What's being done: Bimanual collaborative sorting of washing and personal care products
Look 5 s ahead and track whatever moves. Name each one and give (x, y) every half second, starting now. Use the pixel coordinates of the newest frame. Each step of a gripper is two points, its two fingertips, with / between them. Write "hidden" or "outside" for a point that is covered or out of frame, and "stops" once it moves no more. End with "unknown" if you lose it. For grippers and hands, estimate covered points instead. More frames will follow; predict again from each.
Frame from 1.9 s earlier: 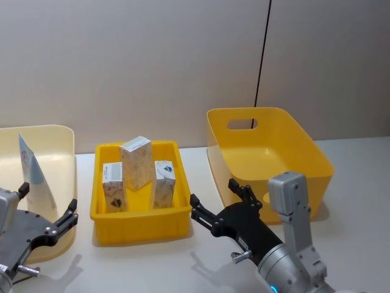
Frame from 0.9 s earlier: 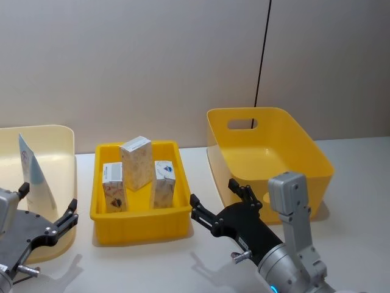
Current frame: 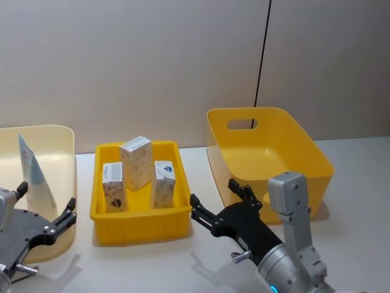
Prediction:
blue and white tube: (37, 179) (37, 179) (37, 179) (38, 179) (42, 176) (48, 172) (48, 173) (41, 161) (49, 157) (56, 153) (85, 168)
robot's left gripper: (22, 181)/(69, 197) (12, 181)/(58, 192) (13, 174)/(57, 182) (17, 166)/(60, 173) (25, 162)/(60, 168) (36, 163)/(51, 165) (39, 165)/(49, 166) (29, 146)/(40, 149) (25, 133)/(35, 136) (44, 133)/(53, 138) (81, 148)/(88, 155)

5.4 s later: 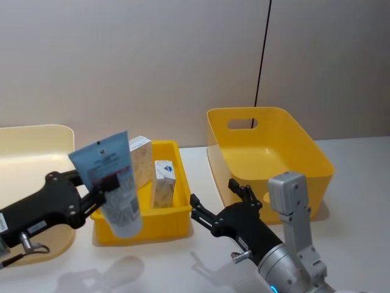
blue and white tube: (113, 185) (120, 191) (127, 198) (128, 199) (128, 200) (129, 200) (129, 200) (129, 200) (129, 200) (129, 200) (132, 198)
robot's left gripper: (108, 165)/(114, 173) (121, 175)/(127, 183) (126, 178)/(131, 187) (127, 179)/(132, 188) (127, 179)/(132, 188) (127, 179)/(132, 188) (127, 179)/(132, 188) (127, 179)/(132, 188) (127, 179)/(132, 188) (127, 177)/(134, 189) (123, 170)/(140, 197)
robot's right gripper: (192, 199)/(230, 183) (191, 201)/(228, 183) (187, 215)/(221, 194) (179, 239)/(207, 210) (165, 241)/(192, 210) (145, 236)/(174, 204) (125, 240)/(154, 206) (118, 237)/(147, 204) (120, 231)/(140, 208) (121, 229)/(139, 209) (122, 228)/(138, 210)

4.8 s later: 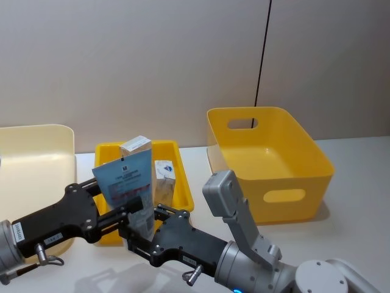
blue and white tube: (130, 200) (136, 195) (180, 173) (233, 134) (273, 97) (281, 99) (277, 114) (263, 133) (247, 152) (235, 168) (235, 169)
robot's left gripper: (125, 173)/(138, 194) (120, 167)/(141, 201) (120, 167)/(141, 201) (120, 167)/(141, 201) (120, 167)/(141, 201) (120, 167)/(141, 201) (120, 167)/(141, 201) (120, 167)/(141, 201) (120, 167)/(141, 201) (120, 167)/(141, 201) (116, 170)/(140, 201)
robot's right gripper: (121, 229)/(138, 210) (129, 223)/(145, 205) (169, 197)/(186, 183) (220, 147)/(239, 137) (258, 112)/(279, 105) (269, 121)/(290, 116) (265, 138)/(284, 133) (255, 144)/(289, 137) (253, 146)/(290, 138) (249, 131)/(287, 123) (242, 132)/(280, 122)

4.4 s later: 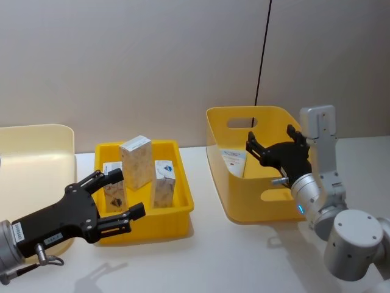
robot's left gripper: (120, 167)/(141, 201) (118, 169)/(141, 201) (105, 173)/(134, 201) (87, 177)/(121, 201) (65, 179)/(104, 200) (36, 181)/(80, 199) (24, 182)/(70, 199) stops
robot's right gripper: (250, 135)/(288, 127) (245, 127)/(283, 118) (217, 163)/(255, 150) (193, 197)/(230, 181) (192, 199)/(230, 183) (187, 194)/(224, 178) (176, 184)/(212, 169) (165, 181)/(201, 166) (157, 179)/(192, 166) (143, 183)/(178, 171) (140, 183)/(174, 172)

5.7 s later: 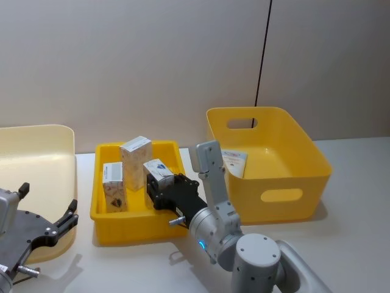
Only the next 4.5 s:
small carton with blue logo: (158, 186) (166, 161) (199, 120) (236, 114) (274, 118) (271, 137) (265, 154) hidden hidden (257, 177)
robot's right gripper: (150, 178)/(165, 173) (155, 155)/(171, 150) (188, 107)/(204, 103) (238, 91)/(255, 89) (267, 105)/(284, 103) (266, 124)/(283, 123) (257, 145)/(273, 143) (247, 154)/(273, 152) (240, 156)/(278, 153) (238, 138)/(276, 135)

